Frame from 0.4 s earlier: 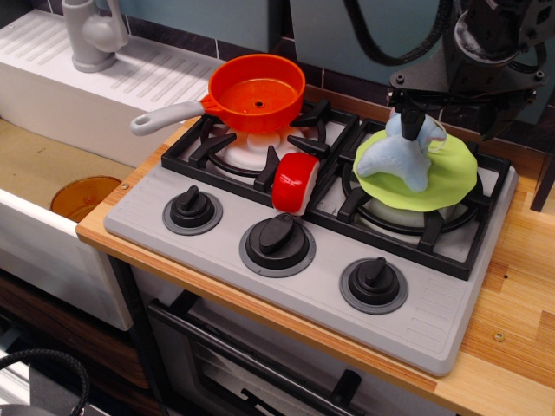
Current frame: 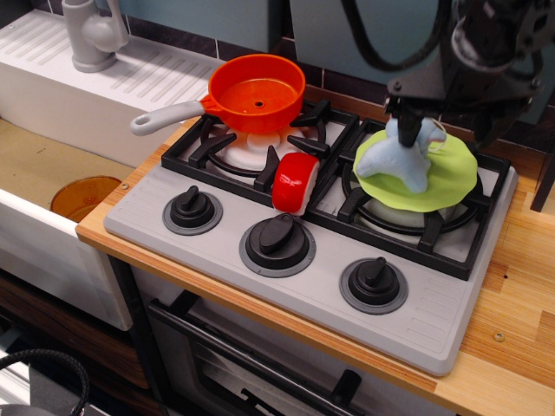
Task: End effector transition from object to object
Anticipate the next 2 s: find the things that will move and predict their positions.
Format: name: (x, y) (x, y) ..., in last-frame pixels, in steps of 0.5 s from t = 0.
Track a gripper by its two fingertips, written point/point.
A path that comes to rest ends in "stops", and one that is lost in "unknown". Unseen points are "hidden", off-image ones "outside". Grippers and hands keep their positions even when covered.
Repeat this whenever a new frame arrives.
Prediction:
black robot gripper: (407, 146)/(481, 146) (400, 130)/(475, 136) (380, 99)/(457, 113) (300, 99)/(377, 112) (281, 146)/(357, 159)

